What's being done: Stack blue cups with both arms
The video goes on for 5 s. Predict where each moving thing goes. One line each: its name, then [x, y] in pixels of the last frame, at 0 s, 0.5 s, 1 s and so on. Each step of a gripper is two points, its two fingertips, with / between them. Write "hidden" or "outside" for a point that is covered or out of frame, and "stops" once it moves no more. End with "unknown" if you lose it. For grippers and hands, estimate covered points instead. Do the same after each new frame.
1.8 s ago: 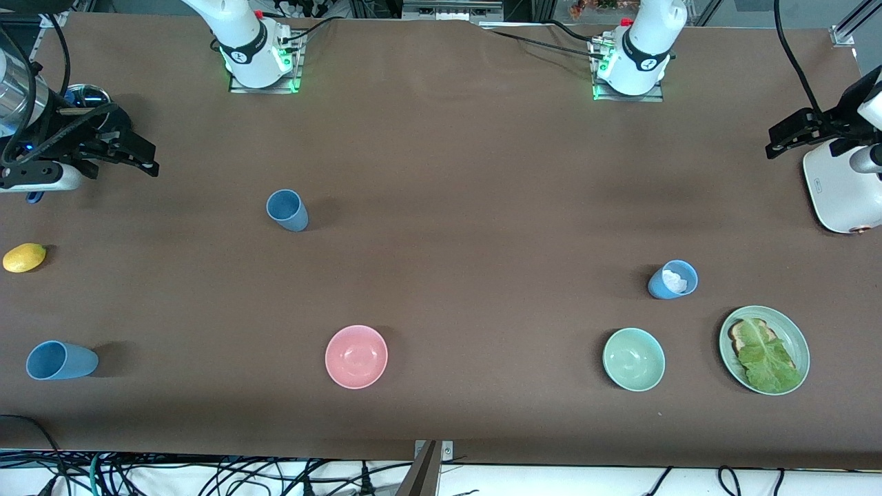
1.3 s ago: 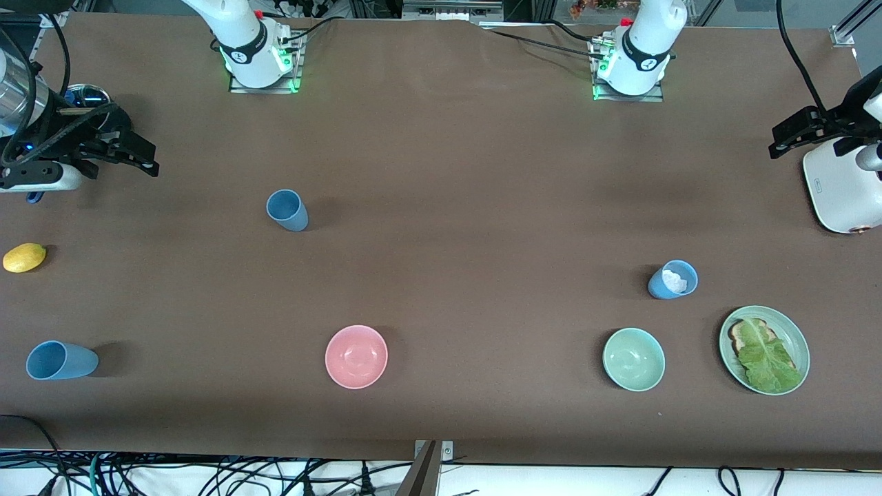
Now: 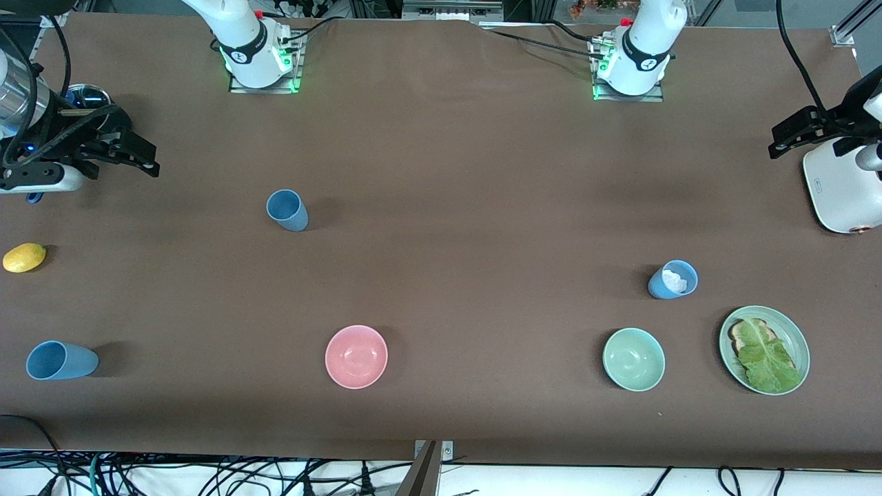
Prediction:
robot's left gripper: [773, 152]/[833, 150] [773, 152]/[833, 150] [773, 152]/[833, 150] [773, 152]/[833, 150] [773, 152]/[833, 150] [773, 152]/[833, 150] [773, 152]/[833, 150] [772, 152]/[832, 150] [756, 160]/[814, 159] [728, 203]/[781, 202] [700, 228]/[748, 228]

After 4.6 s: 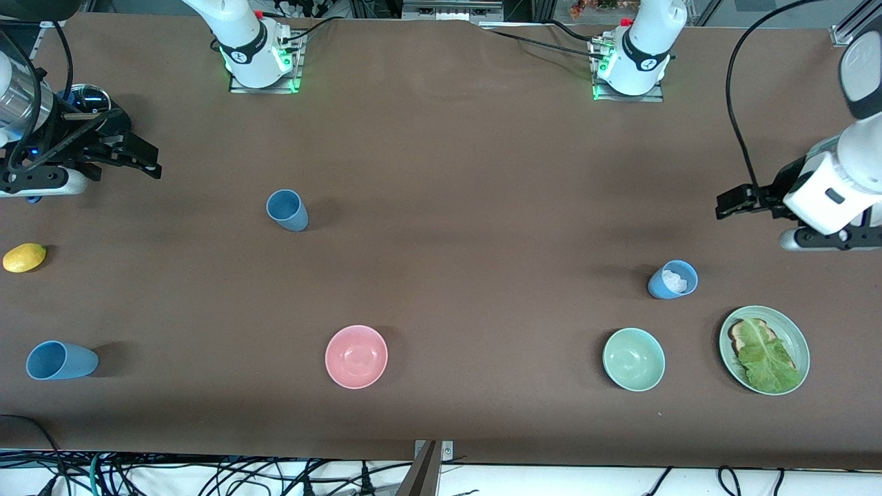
robot's left gripper: [719, 213]/[771, 212] [695, 232]/[743, 231] [676, 255]/[720, 253] [653, 273]/[694, 269] [643, 285]/[681, 280] [638, 290]/[675, 285] [631, 286]/[667, 281] [635, 286]/[659, 283] [643, 285]/[647, 285] stops

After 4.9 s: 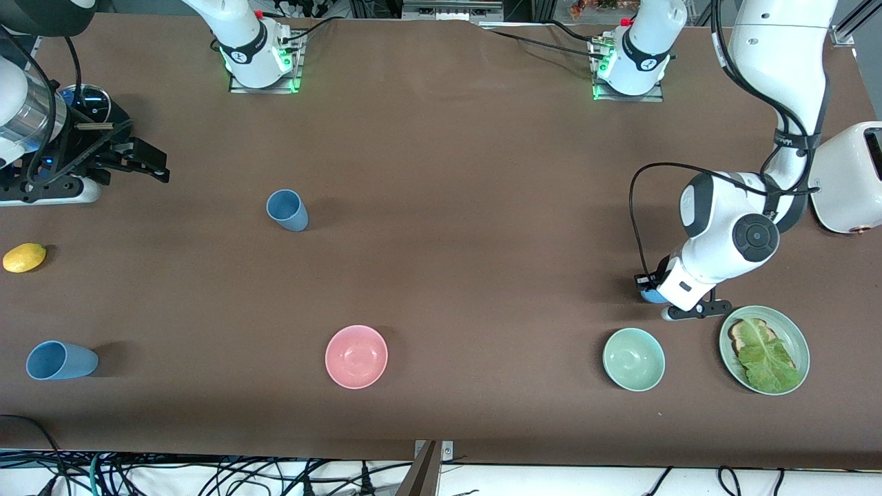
empty blue cup: [287, 209] [287, 209] [287, 209] [287, 209] [287, 209] [287, 209] [287, 209] [289, 209] [292, 208] [293, 208] [340, 202]
blue cup with white contents: [664, 282] [666, 280] [626, 261] hidden hidden hidden hidden hidden hidden [495, 242] [495, 242]
robot's left gripper: [645, 287]/[648, 287] [649, 286]/[652, 285] [608, 265]/[611, 264] [553, 241]/[556, 240] [506, 227]/[509, 226] [482, 236]/[484, 235] [477, 251]/[479, 249] [476, 255]/[483, 251] [467, 266]/[494, 248] [490, 256]/[522, 232] [525, 231]/[564, 207]
robot's right gripper: [111, 179]/[165, 177] [146, 202]/[196, 198] [198, 225]/[245, 220] [214, 227]/[257, 222] [232, 219]/[271, 215] [232, 205]/[270, 201] [243, 204]/[272, 201] [250, 209]/[274, 207] [274, 207]/[278, 207] [272, 210]/[274, 210] [310, 201]/[312, 201]

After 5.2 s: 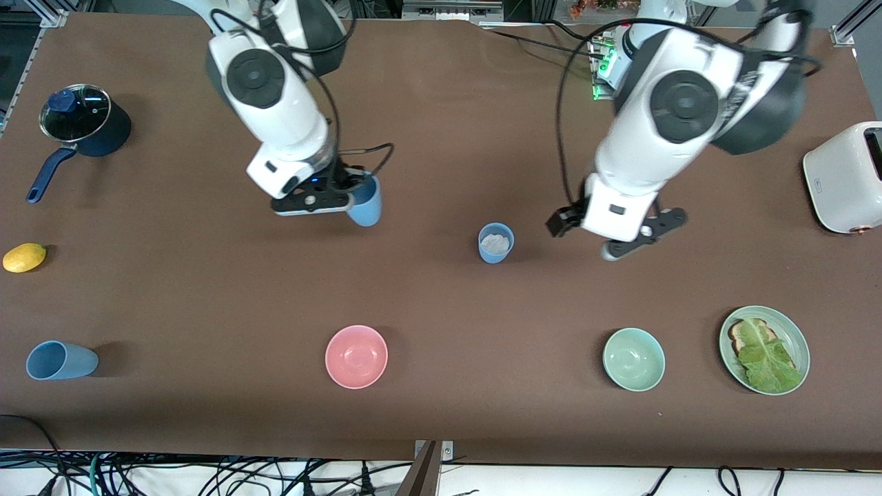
empty blue cup: [362, 200] [438, 189] [481, 199] [494, 215] [498, 226] [498, 230] stops
robot's left gripper: [559, 230]/[602, 209] [655, 230]/[705, 225] [706, 232]/[759, 237] [742, 227]/[797, 235] [747, 219]/[802, 227] [753, 198]/[811, 207] [753, 176]/[812, 187] [750, 162]/[808, 172] [761, 161]/[819, 169] stops
robot's right gripper: [340, 197]/[342, 196] [415, 183]/[418, 183] [461, 193]/[463, 194] [471, 210]/[474, 211] [478, 218]/[480, 219] [477, 224]/[479, 225] [479, 224]/[482, 224] [479, 224]/[481, 225] [470, 223]/[487, 226] [439, 223]/[481, 230] [352, 221]/[399, 230]

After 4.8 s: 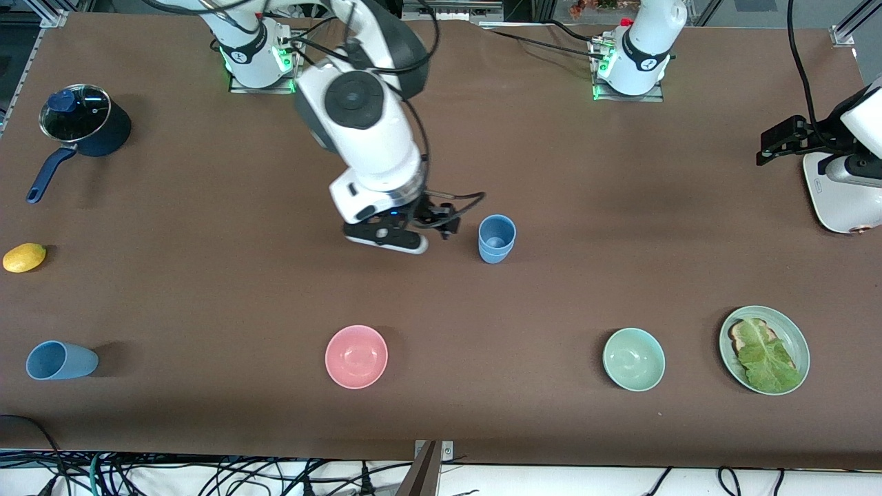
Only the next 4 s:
robot's left gripper: [760, 160]/[817, 168] [760, 160]/[817, 168] [759, 159]/[816, 168] [759, 160]/[815, 168] [759, 159]/[815, 168] [760, 159]/[817, 167] [764, 158]/[823, 166] [775, 149]/[835, 157] [775, 148]/[835, 157]
robot's right gripper: [397, 226]/[442, 236] [283, 207]/[332, 212] [196, 183]/[246, 185] [151, 175]/[203, 176] [115, 168]/[167, 168] [116, 168]/[168, 167] [113, 167]/[165, 167] [104, 167]/[159, 165] [104, 166]/[159, 164]

